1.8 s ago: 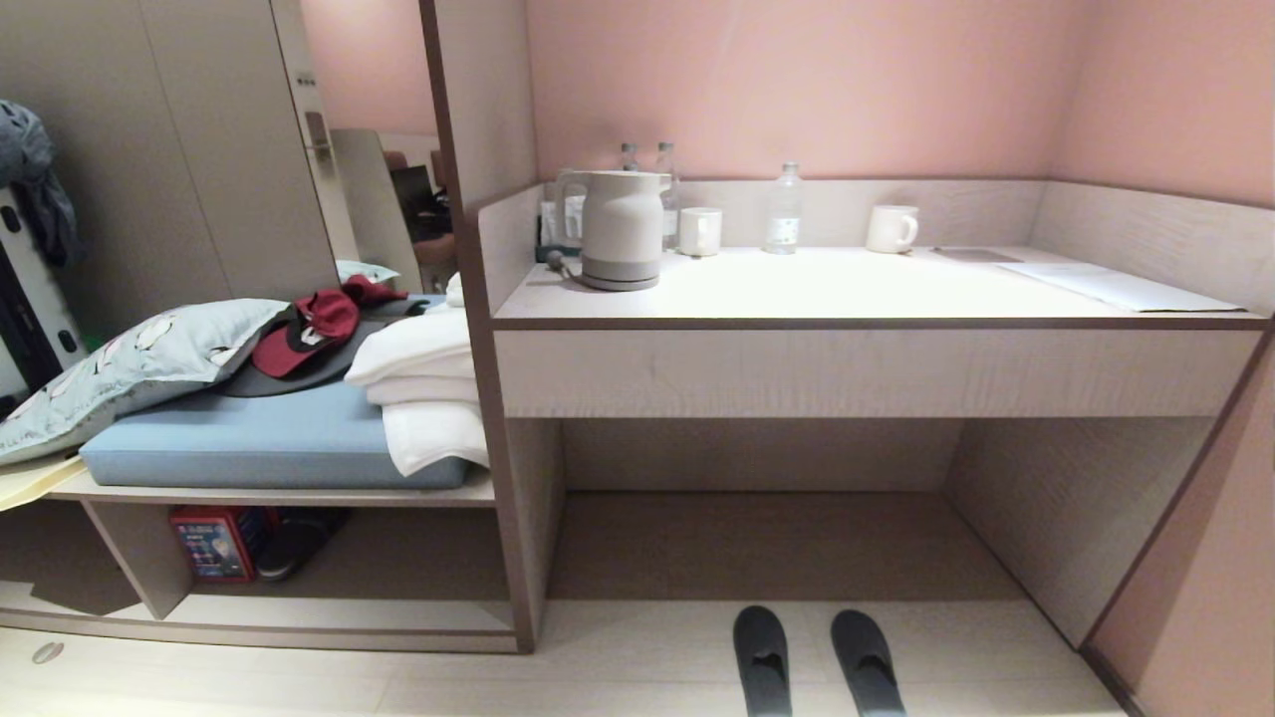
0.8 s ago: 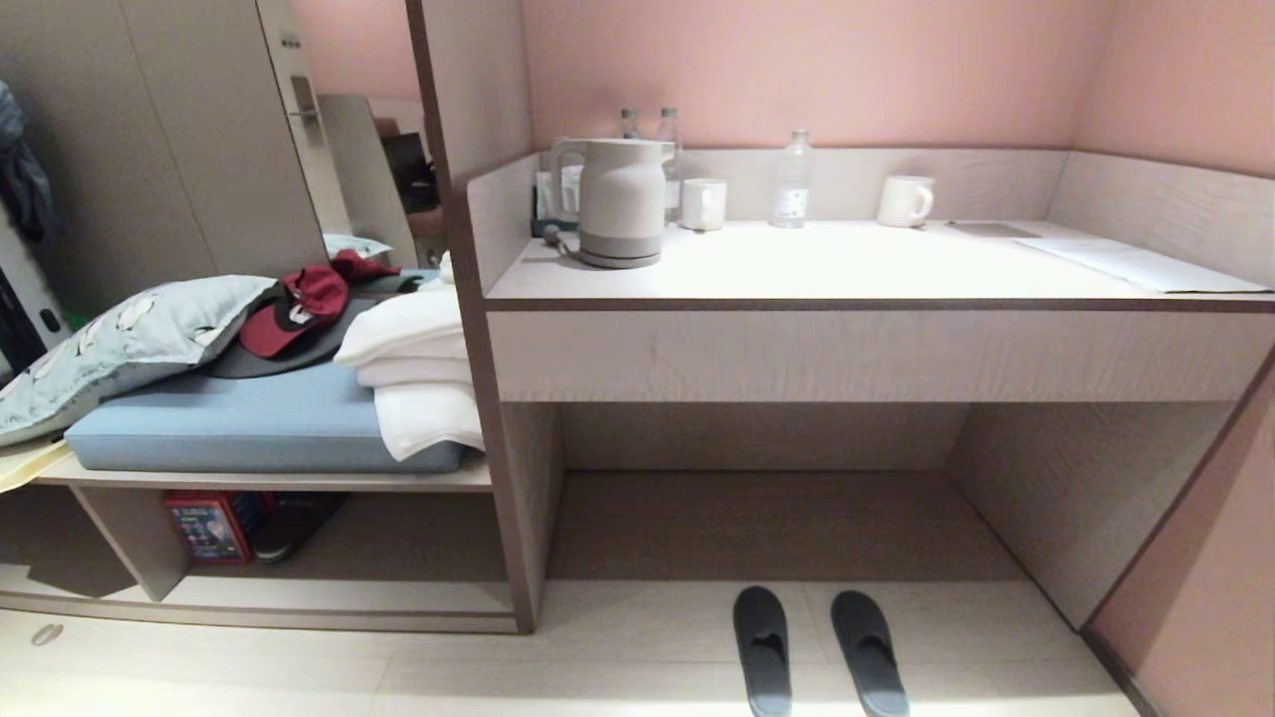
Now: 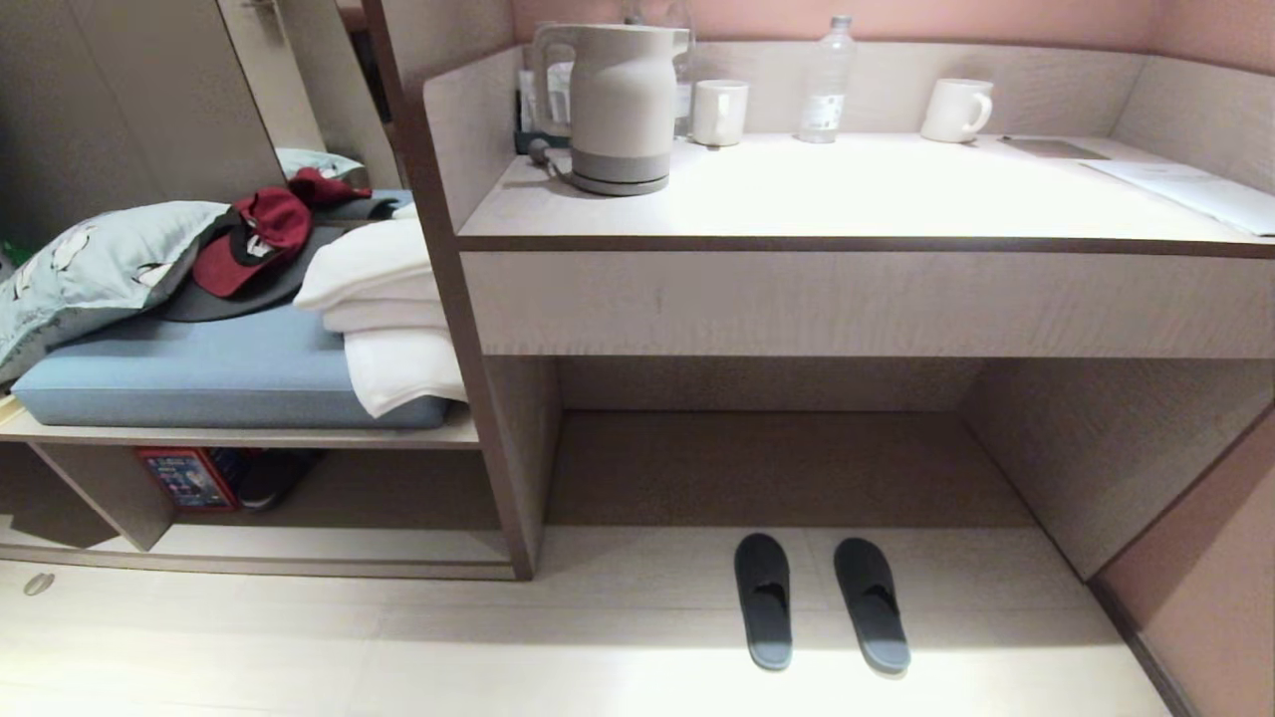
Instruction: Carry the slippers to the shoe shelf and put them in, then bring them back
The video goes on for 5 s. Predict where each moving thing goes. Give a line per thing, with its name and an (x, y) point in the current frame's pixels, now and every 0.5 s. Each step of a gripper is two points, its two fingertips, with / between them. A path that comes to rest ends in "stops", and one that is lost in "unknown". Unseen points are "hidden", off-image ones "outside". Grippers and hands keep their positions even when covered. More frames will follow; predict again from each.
dark gray slipper: (763, 601) (765, 570) (770, 538) (775, 508) (781, 479) (789, 450) (800, 420) (812, 390) (830, 360) (852, 327) (883, 292)
dark gray slipper: (871, 603) (875, 574) (881, 543) (888, 513) (900, 485) (913, 456) (932, 427) (955, 398) (984, 368) (1021, 337) (1067, 306)

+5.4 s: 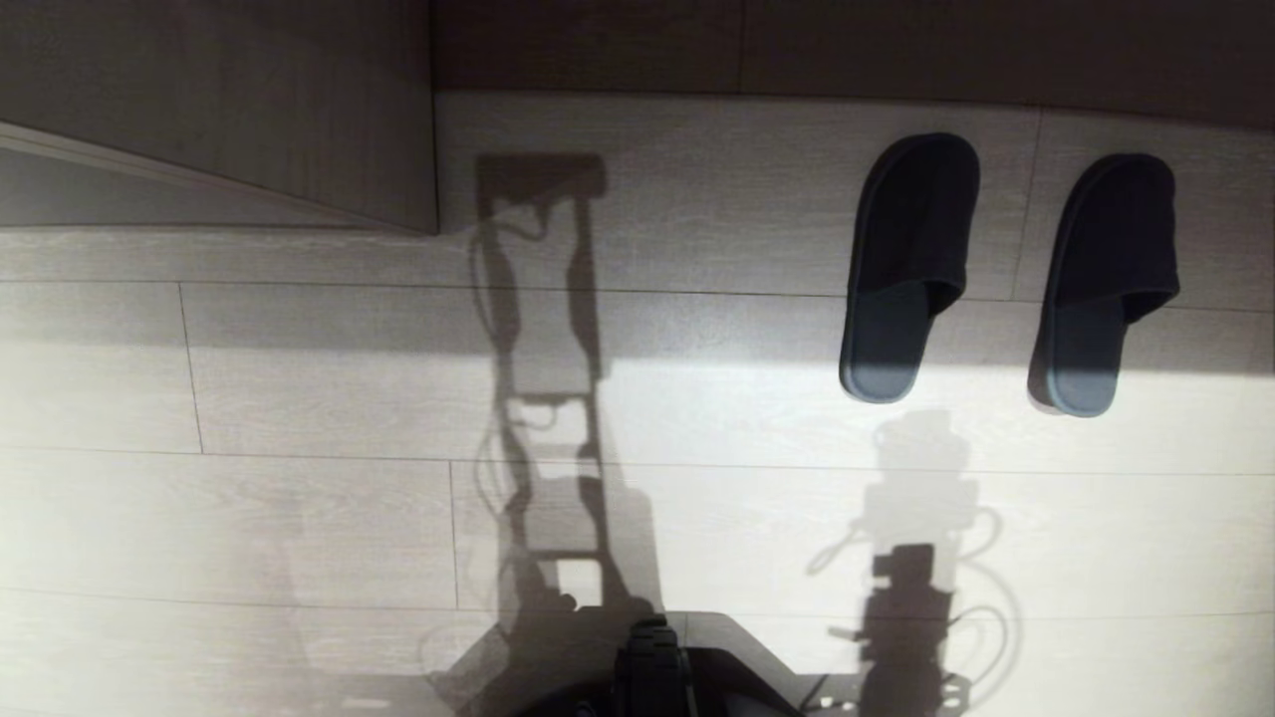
robot's right gripper: outside outside outside outside outside outside (1177, 531)/(1180, 530) (1062, 502)/(1065, 502) (1037, 485)/(1040, 485) (1003, 468)/(1061, 460) (952, 422)/(1034, 412)

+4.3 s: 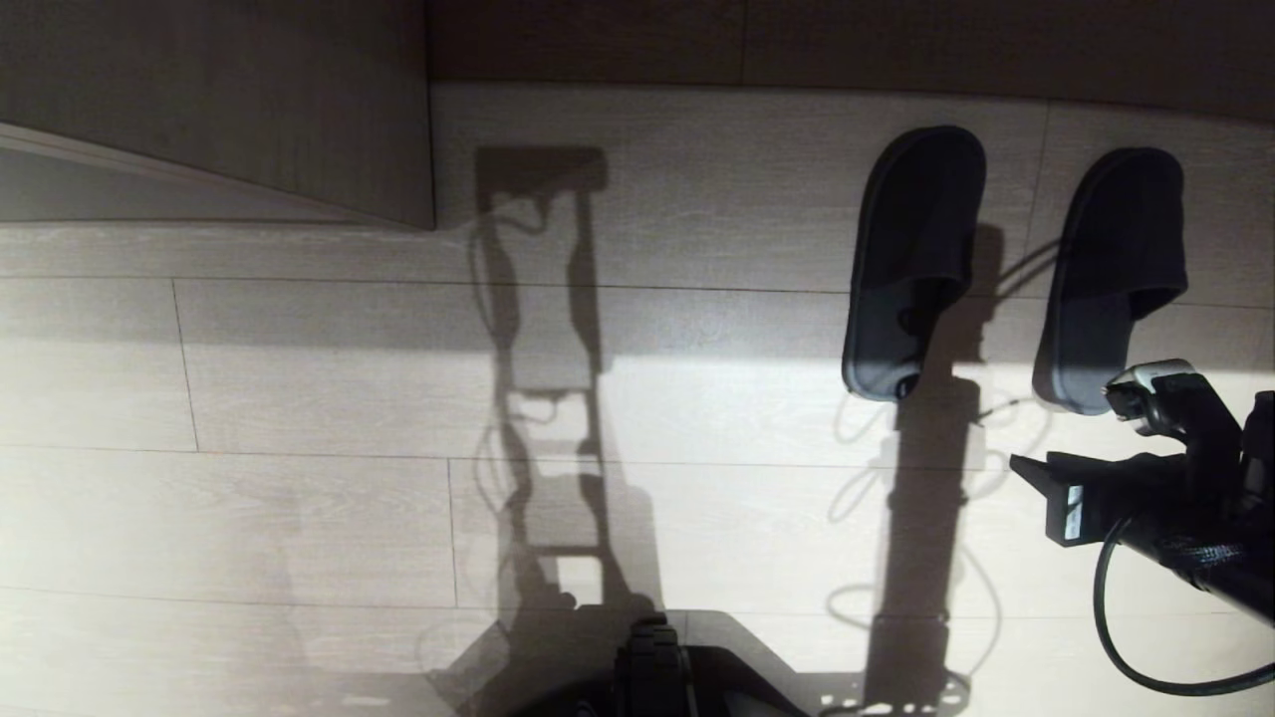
robot's right gripper: (1021, 469)/(1053, 465) (977, 456)/(1052, 446) (938, 387)/(1026, 377) (931, 338)/(1024, 334) (932, 309)/(1027, 308) (921, 296)/(1014, 297) (927, 286)/(1023, 291) (944, 283)/(1043, 290) (969, 288)/(1070, 295) (943, 272)/(1041, 278) (928, 264)/(1025, 269)

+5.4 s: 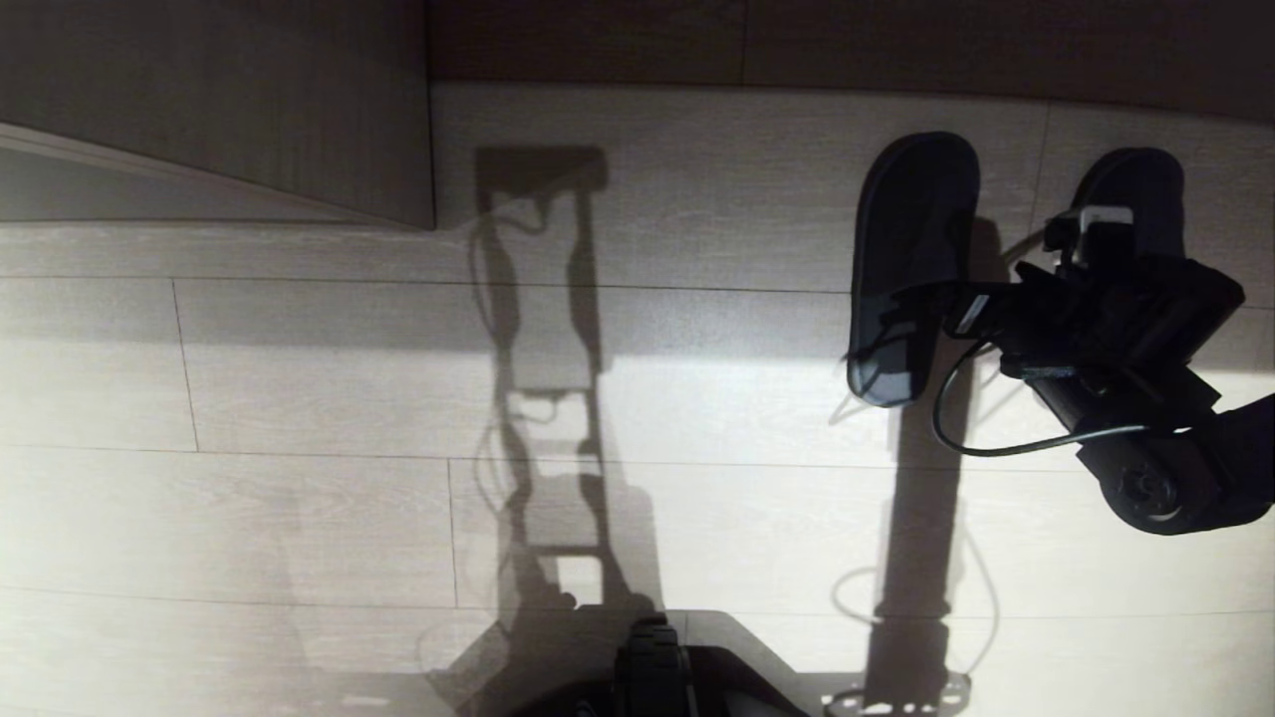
dark gray slipper: (910, 265) (919, 263) (929, 267) (970, 261) (1004, 265) (1010, 271) (1008, 277) (1006, 282) (1008, 283) (1017, 285) (1023, 285)
robot's right gripper: (928, 267)/(1024, 272) (954, 270)/(1000, 272) (983, 268)/(986, 268) (1027, 262)/(1030, 262) (1060, 269)/(1063, 269) (1076, 275)/(1079, 276) (1070, 283)/(1073, 284) (1067, 296)/(1069, 297) (1069, 298)/(1072, 299) (1081, 299)/(1083, 300) (1085, 302)/(1088, 303)

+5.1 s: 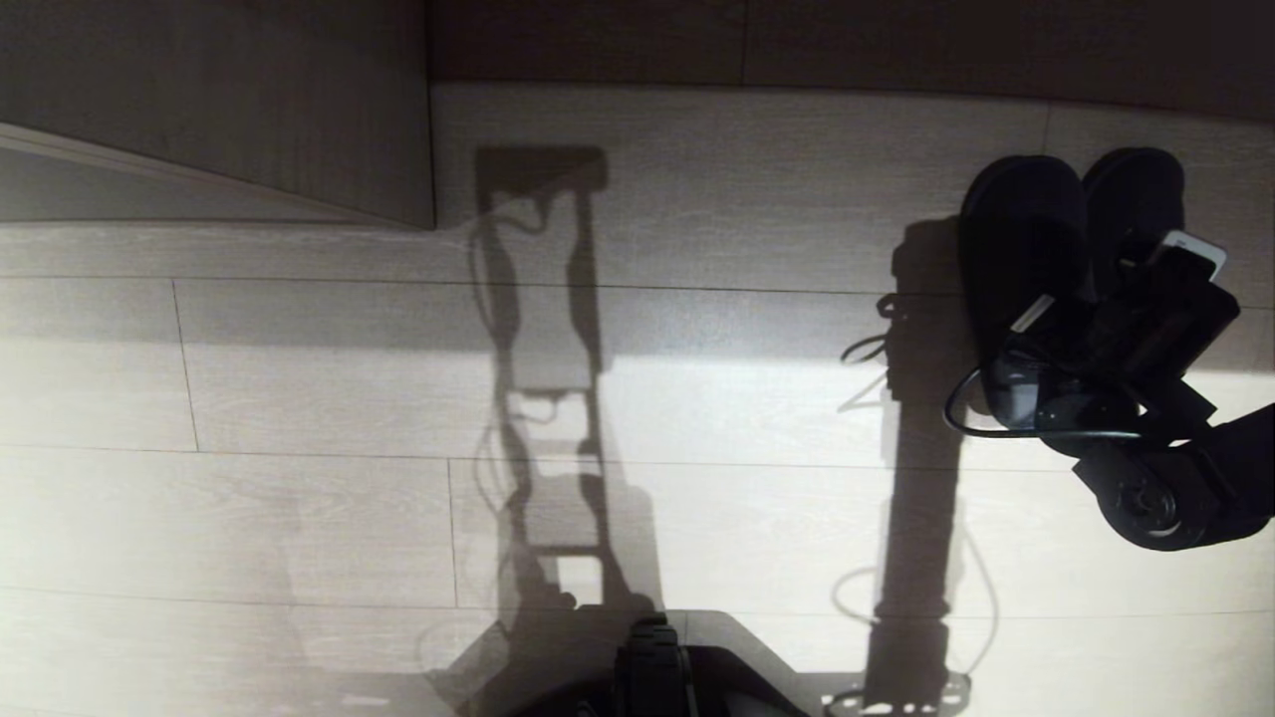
dark gray slipper: (1024, 285) (1008, 280) (999, 279) (999, 280) (1000, 281) (1000, 281) (1000, 281) (998, 275) (1008, 266) (1018, 256) (1030, 249)
robot's right gripper: (1085, 302)/(1088, 304) (1058, 296)/(1111, 320) (1041, 293)/(1132, 329) (1053, 309)/(1164, 351) (1041, 340)/(1152, 381) (1016, 314)/(1120, 350) (1023, 292)/(1124, 326) (1026, 278)/(1125, 309) (1031, 266)/(1129, 294) (1041, 256)/(1137, 283) (1044, 245)/(1140, 272)

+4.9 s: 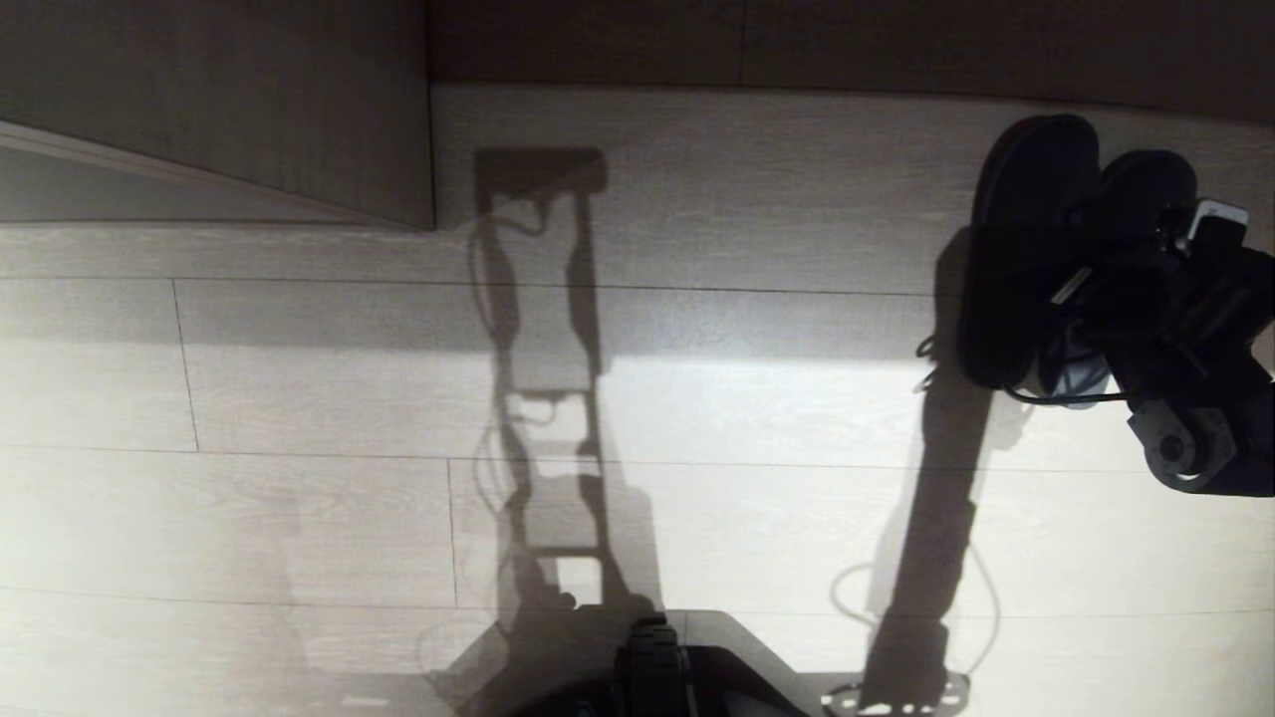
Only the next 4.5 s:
dark gray slipper: (1026, 249) (1041, 250) (1048, 255) (1075, 247) (1089, 278) (1074, 391) (1120, 520) (1196, 589) (1182, 650) (1197, 683)
dark gray slipper: (1118, 277) (1133, 284) (1148, 287) (1179, 278) (1198, 309) (1191, 412) (1229, 496) (1259, 512) (1247, 595) (1248, 637)
robot's right gripper: (1044, 247)/(1140, 274) (1058, 248)/(1133, 269) (1095, 262)/(1099, 263) (1121, 245)/(1125, 247) (1140, 254)/(1145, 255) (1096, 371)/(1100, 372) (1159, 493)/(1164, 493) (1250, 621)/(1256, 620) outside outside

